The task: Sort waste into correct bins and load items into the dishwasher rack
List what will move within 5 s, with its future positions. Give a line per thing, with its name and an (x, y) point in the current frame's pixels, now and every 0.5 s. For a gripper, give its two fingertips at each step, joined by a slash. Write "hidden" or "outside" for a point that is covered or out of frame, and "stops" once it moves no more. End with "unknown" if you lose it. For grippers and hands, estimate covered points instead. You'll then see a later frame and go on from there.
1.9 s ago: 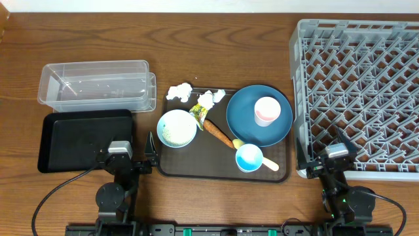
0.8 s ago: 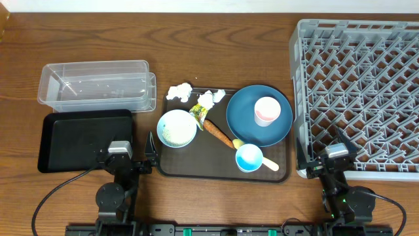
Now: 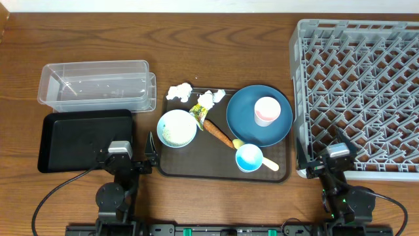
light blue cup: (249, 158) (249, 158) (249, 158) (249, 158) (249, 158) (249, 158) (249, 158) (248, 159) (244, 163) (237, 151) (222, 110)
robot's left gripper: (116, 135)/(149, 134) (117, 139)/(149, 136) (118, 130)/(152, 128) (117, 140)/(153, 138) (117, 140)/(153, 138) (149, 133)/(181, 135) (199, 147)/(229, 156) (226, 154)/(247, 163) (236, 158)/(238, 159) (228, 147)/(229, 147) (203, 94)/(204, 94)
robot's right gripper: (299, 138)/(335, 131) (299, 137)/(334, 132) (304, 128)/(340, 124) (305, 118)/(340, 117) (302, 120)/(337, 118) (311, 125)/(346, 130) (317, 129)/(352, 138) (316, 131)/(352, 140) (316, 132)/(352, 141) (316, 132)/(351, 140) (275, 120)/(299, 102)

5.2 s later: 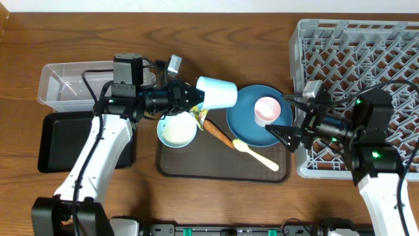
light blue cup: (216, 93) (240, 104) (260, 114) (267, 114) (267, 114) (268, 112) (268, 110) (269, 108) (269, 106) (269, 105) (276, 100)
robot's left gripper: (208, 97)/(208, 96) (234, 106)/(234, 106) (253, 113)/(253, 113) (258, 115)/(258, 115) (258, 115)/(258, 115) (256, 115)/(259, 114) (258, 114)/(258, 114) (261, 108)/(261, 108) (261, 108)/(261, 108) (258, 109)/(263, 108) (211, 117)/(224, 113)
robot's right gripper: (266, 123)/(279, 97) (265, 131)/(269, 100) (266, 132)/(268, 100) (266, 129)/(269, 98) (266, 126)/(269, 99) (267, 123)/(268, 102) (267, 123)/(268, 102) (267, 123)/(269, 98) (267, 120)/(269, 98) (267, 119)/(269, 98) (270, 103)/(280, 93)

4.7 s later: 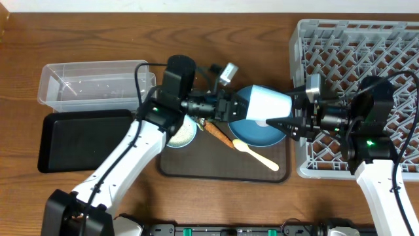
light blue cup: (268, 104) (281, 98) (343, 97) (385, 108) (406, 127) (416, 137) (414, 135) (414, 137) hidden hidden hidden
robot's left gripper: (250, 113)/(257, 111) (183, 120)/(199, 115) (142, 125)/(163, 120) (140, 125)/(161, 120) (140, 125)/(161, 121) (140, 127)/(161, 122) (140, 127)/(161, 122) (140, 128)/(161, 123) (140, 128)/(161, 123) (177, 111)/(198, 113) (233, 101)/(251, 108)
robot's right gripper: (267, 113)/(271, 95) (276, 103)/(289, 97) (334, 97)/(355, 101) (417, 120)/outside outside outside (417, 132)/outside (411, 123)/outside (379, 98)/(402, 119) (314, 103)/(342, 111) (318, 106)/(349, 114)

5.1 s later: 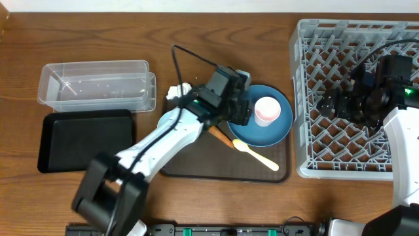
pink cup: (267, 111) (267, 111) (257, 103) (247, 95) (240, 87) (248, 91) (254, 94) (255, 95) (256, 93) stops
robot's left gripper: (237, 103)/(255, 110) (247, 103)/(265, 110) (249, 113)/(256, 115) (244, 112)/(244, 112) (228, 86)/(229, 86) (238, 92)/(238, 92) (247, 99)/(247, 99) (246, 99)/(247, 98) (248, 94)/(248, 94) stops
robot's right gripper: (318, 106)/(349, 114) (318, 106)/(350, 114) (318, 106)/(350, 114) (318, 106)/(349, 114) (292, 103)/(311, 96) (263, 113)/(271, 91) (255, 108)/(260, 84) (256, 106)/(259, 87) (255, 105)/(259, 85) (255, 101)/(258, 83) (255, 101)/(258, 83)

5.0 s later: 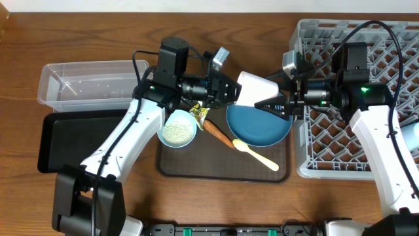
pink cup: (257, 90) (266, 85) (316, 100) (366, 114) (399, 127) (399, 134) (399, 135) (391, 128) (385, 132) (380, 134) (377, 133)
robot's left gripper: (247, 96)/(249, 94) (230, 103)/(238, 99) (160, 113)/(173, 109) (135, 115)/(152, 111) stops
robot's right gripper: (255, 101)/(258, 83) (265, 94)/(275, 84) (336, 86)/(354, 88) (393, 107)/(412, 119) (396, 125)/(415, 138) (396, 129)/(415, 142) (396, 129)/(414, 142) (389, 123)/(405, 137) (385, 123)/(402, 136) (374, 130)/(396, 147) (369, 122)/(391, 141)

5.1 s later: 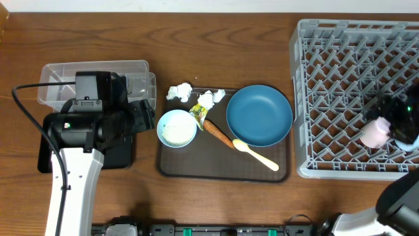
dark blue plate: (259, 115) (259, 115) (259, 115) (257, 117) (253, 119) (251, 119) (252, 116) (251, 106) (297, 53) (390, 20) hidden
robot's right gripper: (366, 115)/(389, 132) (284, 78)/(308, 75) (261, 98)/(285, 92) (264, 110)/(286, 106) (267, 119)/(281, 117) (280, 116)/(283, 116) (282, 116)/(282, 116) (283, 101)/(283, 101) (333, 51)/(333, 51) outside outside

